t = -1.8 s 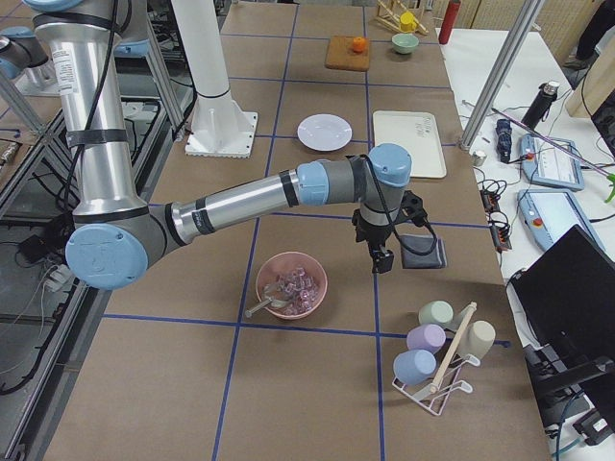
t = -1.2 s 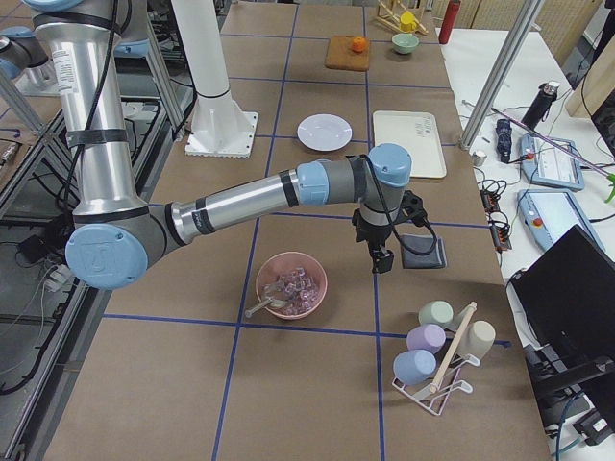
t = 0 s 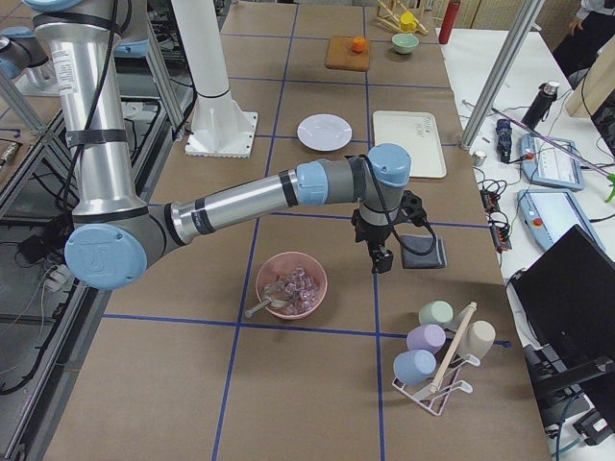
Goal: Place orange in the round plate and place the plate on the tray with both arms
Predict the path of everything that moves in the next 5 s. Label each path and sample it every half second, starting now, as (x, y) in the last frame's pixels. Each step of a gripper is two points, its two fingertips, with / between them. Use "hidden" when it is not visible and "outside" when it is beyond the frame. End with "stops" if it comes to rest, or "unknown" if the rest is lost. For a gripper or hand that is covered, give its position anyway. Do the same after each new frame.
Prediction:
orange: (358, 44) (358, 44) (358, 44) (358, 44) (358, 44) (358, 44) (358, 44) (358, 44) (358, 45) (358, 45) (352, 61)
robot's left gripper: outside outside outside (364, 6)/(359, 15) (370, 24)/(366, 34) (367, 32)/(362, 41) (365, 34)/(361, 43) (365, 36)/(361, 45) (364, 39)/(360, 48) (364, 42)/(361, 49) (368, 42)/(366, 49)

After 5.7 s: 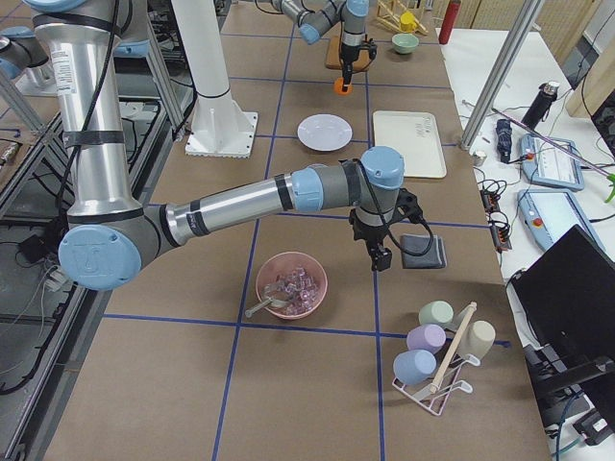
orange: (343, 86) (333, 111) (327, 129) (328, 131) stops
robot's left gripper: (347, 81)/(348, 89) (331, 109)/(330, 118) (331, 125)/(331, 135) (330, 122)/(330, 134) (340, 99)/(341, 110) (365, 70)/(364, 79) (377, 39)/(374, 48) (383, 18)/(380, 27) stops
robot's right gripper: (359, 240)/(375, 268) (359, 239)/(375, 266) (358, 238)/(375, 266) (359, 237)/(376, 265) (362, 234)/(378, 261) (371, 207)/(384, 233) (357, 165)/(363, 190) (337, 137)/(337, 161) (335, 136)/(333, 159) (328, 135)/(326, 157) (323, 132)/(320, 154)

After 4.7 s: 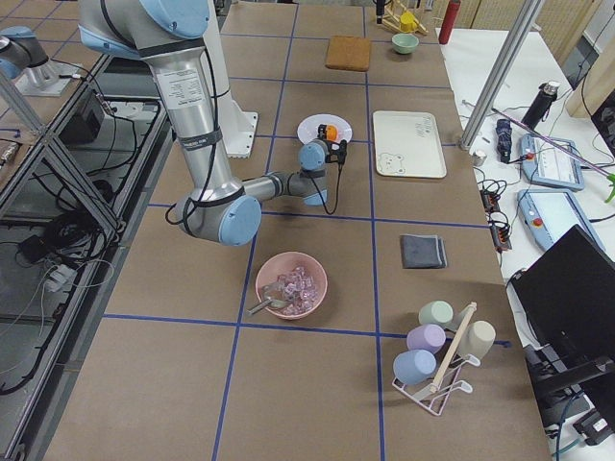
orange: (329, 134) (329, 134) (329, 134) (329, 134) (330, 132) (331, 130) (333, 126) (342, 121) (350, 116) (365, 117) (387, 126)
round white plate: (325, 133) (325, 133) (325, 133) (325, 132) (325, 130) (326, 128) (328, 125) (337, 120) (346, 115) (360, 116) (384, 125)
robot's left gripper: (384, 15)/(381, 23) (384, 14)/(381, 22) (383, 12)/(380, 21) (383, 11)/(380, 20) (383, 11)/(380, 20) (383, 10)/(380, 19) (382, 10)/(380, 19) (382, 10)/(380, 18) (383, 9)/(380, 18) (383, 6)/(381, 14) outside/(382, 7)
robot's right gripper: (325, 133)/(322, 155) (322, 132)/(319, 153) (321, 133)/(318, 153) (322, 132)/(319, 152) (324, 131)/(322, 148) (324, 135)/(323, 142) (324, 136)/(323, 137) (325, 130)/(325, 130) (331, 123)/(331, 123) (349, 123)/(349, 124) (372, 127)/(372, 128)

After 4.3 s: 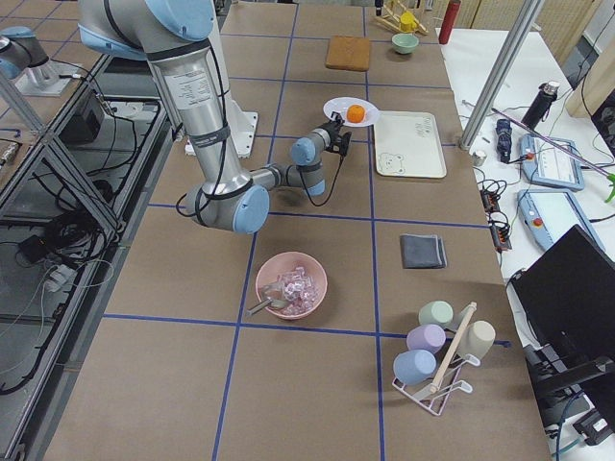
orange: (356, 113) (378, 122) (400, 131) (412, 136) (413, 138) (412, 139) (409, 140) stops
round white plate: (351, 112) (374, 121) (398, 130) (410, 135) stops
robot's left gripper: (383, 7)/(380, 16) (385, 1)/(382, 10) outside/(381, 4) outside/(379, 2) outside/(378, 2) outside/(378, 2) outside/(378, 2) outside/(378, 3) outside/(377, 3) outside outside
robot's right gripper: (341, 121)/(341, 122) (364, 124)/(363, 125) (384, 130)/(383, 130) (396, 134)/(396, 135) (396, 135)/(396, 136) (394, 135)/(393, 137) (381, 122)/(371, 137) (360, 121)/(352, 142) (379, 131)/(377, 155) (397, 181)/(404, 206) (395, 240)/(412, 267)

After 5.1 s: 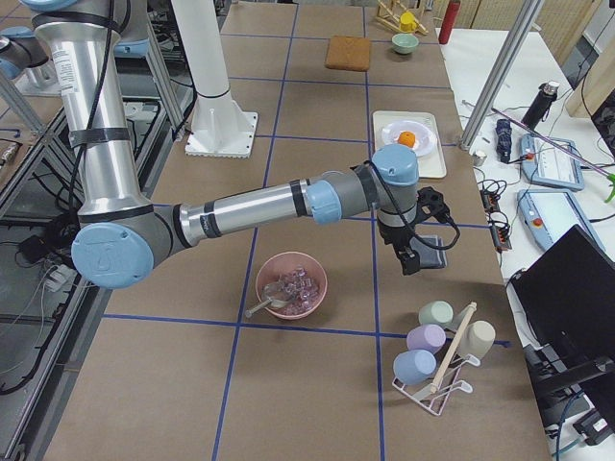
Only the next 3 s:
robot's right gripper: (390, 244)/(408, 272) (374, 243)/(390, 272) (366, 243)/(381, 272) (359, 249)/(372, 279) (352, 255)/(366, 284) stops

